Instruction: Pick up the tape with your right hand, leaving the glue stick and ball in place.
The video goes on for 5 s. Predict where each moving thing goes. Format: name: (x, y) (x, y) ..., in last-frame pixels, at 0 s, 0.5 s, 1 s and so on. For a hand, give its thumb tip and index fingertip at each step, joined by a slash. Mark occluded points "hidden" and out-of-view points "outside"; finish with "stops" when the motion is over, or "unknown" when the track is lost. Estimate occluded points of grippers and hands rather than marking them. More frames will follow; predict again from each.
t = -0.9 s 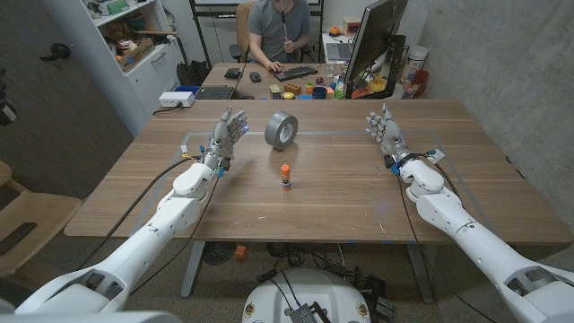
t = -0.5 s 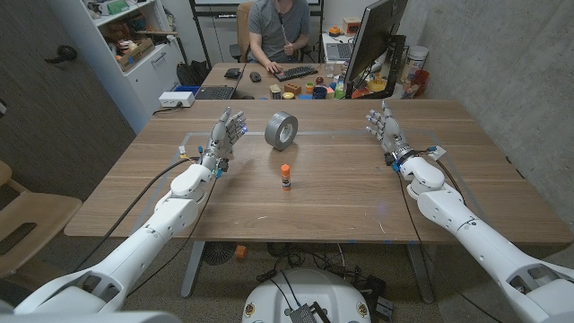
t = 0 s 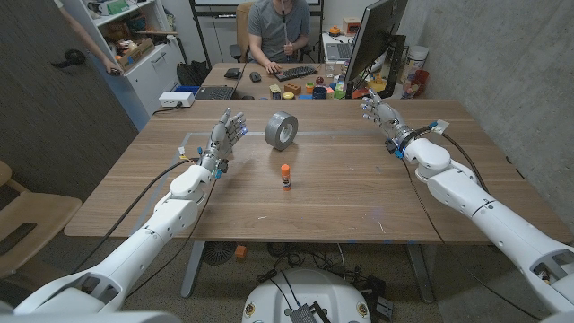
gray duct tape roll: (282, 131) (282, 131) (282, 131) (282, 131) (282, 131) (282, 131) (282, 131) (282, 131) (281, 132) (285, 132) (290, 119)
small black device: (116, 72) (160, 71) (208, 67) (212, 70) (213, 71) (214, 74) (214, 78) stops
thin gray rod: (285, 29) (277, 30) (276, 31) (274, 29) (277, 31) (278, 33) (276, 33) (269, 31) (267, 30) stops
left robot hand: (228, 109)/(242, 114) (228, 109)/(241, 114) (224, 109)/(238, 113) (217, 109)/(232, 114) (212, 111)/(228, 116) (207, 112)/(225, 117) (202, 112)/(220, 117) (200, 111)/(223, 118) (199, 109)/(225, 119) (200, 107)/(224, 115) (206, 107)/(227, 113)
right robot hand: (370, 89)/(362, 99) (344, 78)/(347, 82) (318, 76)/(325, 66) (299, 92)/(302, 70) (291, 108)/(285, 78) (290, 118)/(275, 90) (290, 124)/(268, 102) (290, 132)/(265, 111) (286, 130)/(268, 115) (286, 129)/(273, 117) (292, 116)/(279, 102)
seated person's left hand: (280, 67)/(278, 72) (280, 67)/(278, 73) (280, 67)/(278, 73) (280, 66)/(279, 71) (239, 68)/(232, 69) (217, 68)/(208, 68) (215, 65)/(208, 69) (218, 73)/(210, 74) stops
standing person's hand: (111, 73)/(121, 74) (154, 72)/(163, 72) (200, 69)/(210, 68) (164, 74)/(170, 77) (131, 75)/(135, 80) (119, 75)/(123, 80) stops

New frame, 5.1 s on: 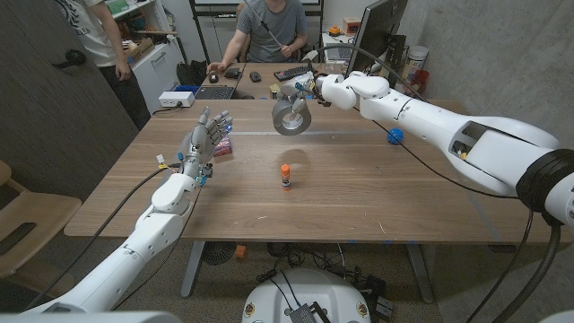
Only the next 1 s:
gray duct tape roll: (291, 116) (301, 73) (305, 32)
right robot hand: (293, 112)/(280, 99) (301, 71)/(286, 56) (303, 29)/(289, 17)
seated person's left hand: (218, 73)/(208, 74) (219, 73)/(209, 74) (226, 60)/(218, 59)

